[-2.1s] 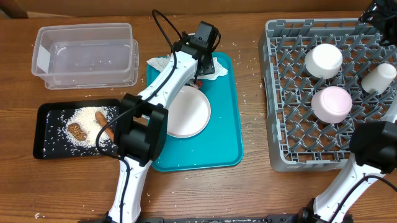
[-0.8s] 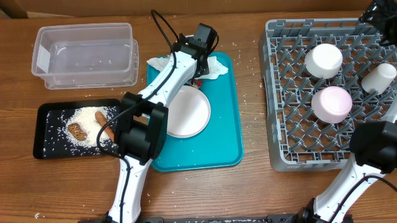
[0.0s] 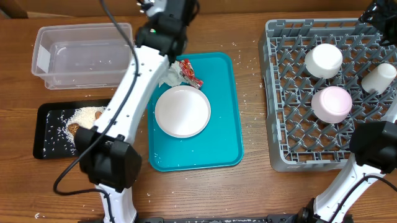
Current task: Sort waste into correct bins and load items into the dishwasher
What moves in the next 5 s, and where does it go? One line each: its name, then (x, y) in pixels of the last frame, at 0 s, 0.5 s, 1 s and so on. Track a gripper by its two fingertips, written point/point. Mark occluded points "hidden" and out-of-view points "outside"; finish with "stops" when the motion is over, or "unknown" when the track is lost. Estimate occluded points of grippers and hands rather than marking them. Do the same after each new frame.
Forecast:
white paper napkin: (158, 9) (116, 43) (101, 58) stops
red wrapper: (191, 74) (191, 74) (191, 74) (191, 74) (191, 74) (191, 74) hidden hidden hidden (100, 66) (100, 66)
robot's left gripper: (157, 31)/(157, 31) (89, 24)/(91, 23) (110, 45)/(136, 30) (184, 77)/(203, 71) (186, 85)/(202, 78) (187, 80)/(199, 75) (192, 81)/(192, 81) (187, 64)/(187, 64) (108, 33)/(112, 30) (103, 56)/(117, 43) (167, 60)/(186, 54)

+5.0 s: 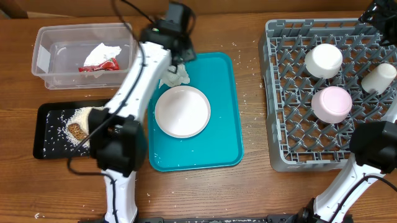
crumpled white tissue: (169, 70) (170, 69) (154, 56) (81, 23) (67, 67) (67, 67) (67, 67) (67, 67) hidden hidden hidden
robot's left gripper: (167, 60)/(186, 54) (178, 74)/(184, 72) (166, 46)/(166, 46) (82, 28)/(87, 23) (106, 54)/(131, 40) (181, 64)/(205, 62) (209, 83)/(238, 93) (104, 66)/(138, 52) (68, 85)/(96, 61) stops
robot's right gripper: (363, 15)/(392, 34) (363, 15)/(392, 34) (363, 15)/(392, 34) (363, 15)/(392, 34) (363, 15)/(392, 34) (363, 15)/(392, 34) (363, 15)/(392, 34) (363, 15)/(392, 34) (360, 11)/(387, 30) (262, 28)/(284, 33) (191, 93)/(215, 79)

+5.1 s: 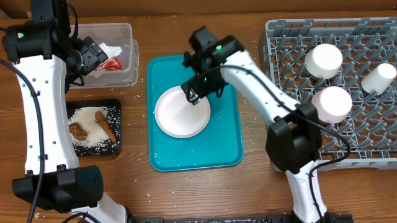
pale pink plate: (182, 111) (182, 111) (191, 102) (233, 52) (301, 27) (315, 35) (303, 36) (308, 37) (306, 40) (304, 43) (303, 44)
robot's right gripper: (190, 100)/(212, 86) (199, 108)/(215, 103) (208, 109)/(210, 109) (234, 71)/(234, 71) (349, 33)/(349, 33) (349, 42)/(349, 42) (334, 42)/(334, 42) (340, 39)/(340, 39) (308, 42)/(327, 45) (262, 20)/(294, 25) (224, 65)/(249, 65)

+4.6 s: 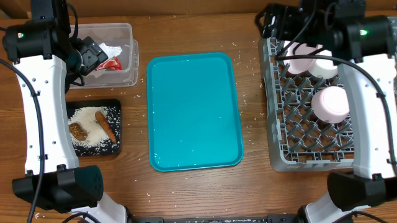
robot's right gripper: (253, 23)/(283, 26) (219, 73)/(242, 73) (222, 100)/(250, 99) (243, 111)/(279, 111) (238, 114)/(274, 113) (264, 91)/(301, 93) (272, 99)/(307, 95) (275, 120)/(305, 111) (282, 126)/(314, 120) (290, 125)/(322, 123) (290, 125)/(322, 123)

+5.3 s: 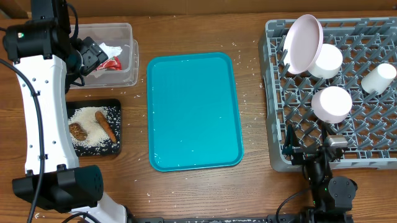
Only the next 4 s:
robot's left gripper: (70, 86)/(98, 62) (75, 94)/(106, 74) (88, 112)/(120, 98) (101, 125)/(133, 119) (106, 132)/(137, 128) stops

